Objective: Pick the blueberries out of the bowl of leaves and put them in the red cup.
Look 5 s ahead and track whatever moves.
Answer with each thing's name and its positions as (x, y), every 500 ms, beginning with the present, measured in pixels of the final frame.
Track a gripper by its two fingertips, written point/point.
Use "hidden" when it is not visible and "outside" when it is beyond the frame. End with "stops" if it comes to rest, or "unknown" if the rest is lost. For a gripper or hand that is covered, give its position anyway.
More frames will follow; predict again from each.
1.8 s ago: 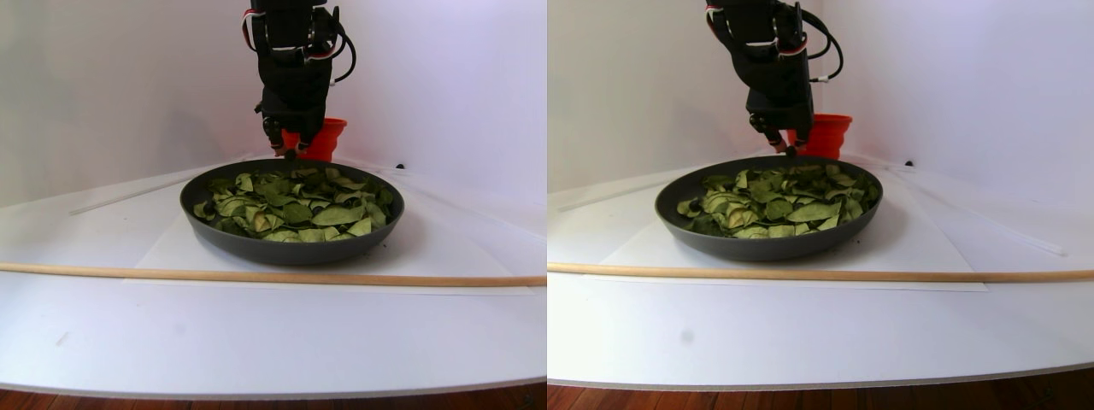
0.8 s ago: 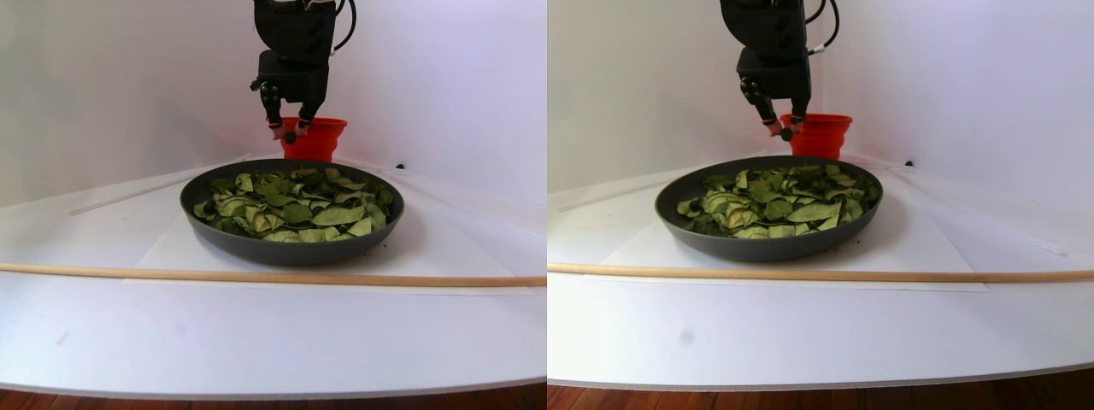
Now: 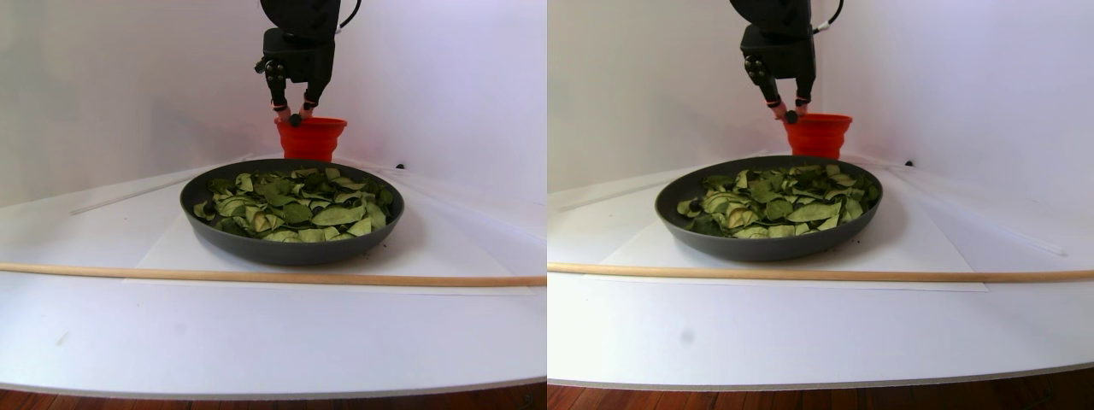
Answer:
blueberry: (294, 120) (301, 92) (308, 97) hidden hidden hidden hidden hidden hidden hidden hidden
gripper: (285, 120)/(304, 116) (292, 92)/(311, 89) (299, 96)/(318, 94) (298, 101)/(321, 98) (298, 106)/(324, 103) (299, 107)/(327, 104) (307, 107)/(335, 105) (316, 111)/(345, 108) (322, 123)/(352, 119) (322, 137)/(353, 134) (323, 152)/(354, 149)

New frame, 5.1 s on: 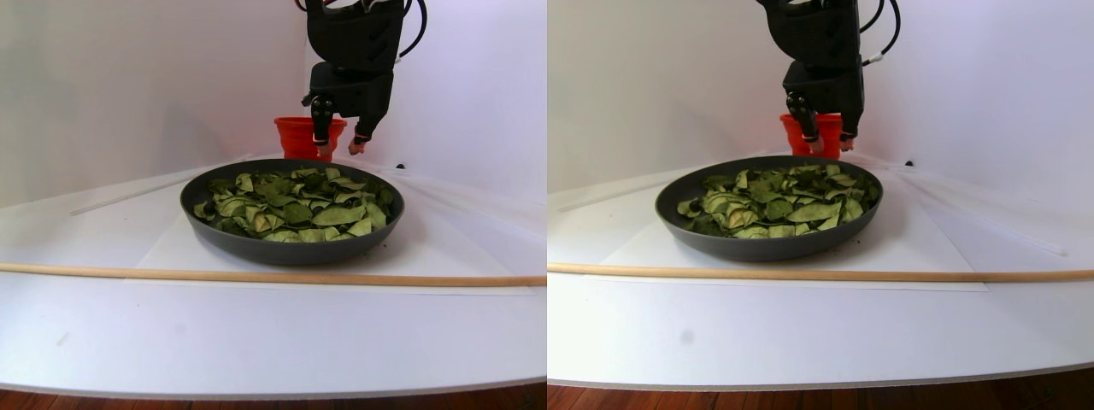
gripper: (323, 155)/(354, 154) (325, 165)/(353, 164) (323, 170)/(351, 170) (322, 174)/(350, 174) (319, 176)/(349, 177) stops

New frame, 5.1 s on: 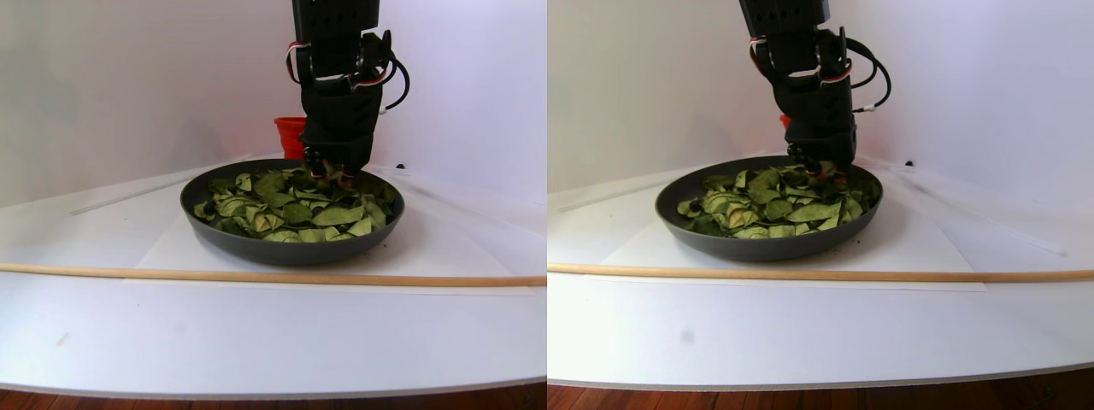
blueberry: (335, 181) (337, 171) (337, 162) (333, 140) (326, 127) (321, 112) (316, 104) (308, 109) hidden hidden hidden
gripper: (325, 181)/(345, 181) (326, 171)/(347, 171) (326, 162)/(345, 161) (323, 140)/(343, 139) (316, 128)/(337, 127) (312, 114)/(331, 111) (306, 105)/(324, 102) (297, 112)/(318, 109) (287, 115)/(315, 112) (277, 111)/(305, 108) (262, 114)/(290, 110)

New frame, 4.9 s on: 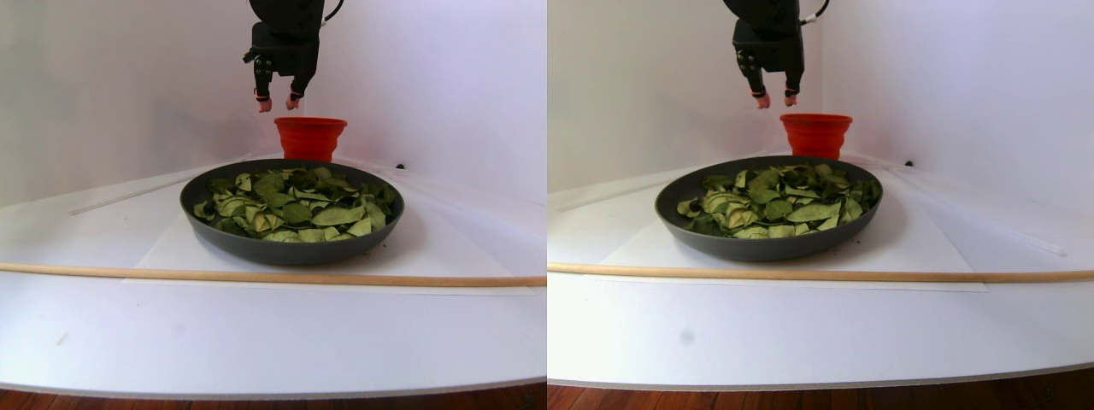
gripper: (265, 111)/(292, 108) (250, 125)/(279, 121) (236, 123)/(265, 120) (229, 132)/(259, 129) (223, 141)/(253, 139) (217, 155)/(248, 151) (217, 168)/(247, 166) (218, 178)/(246, 176) (219, 182)/(246, 180) stops

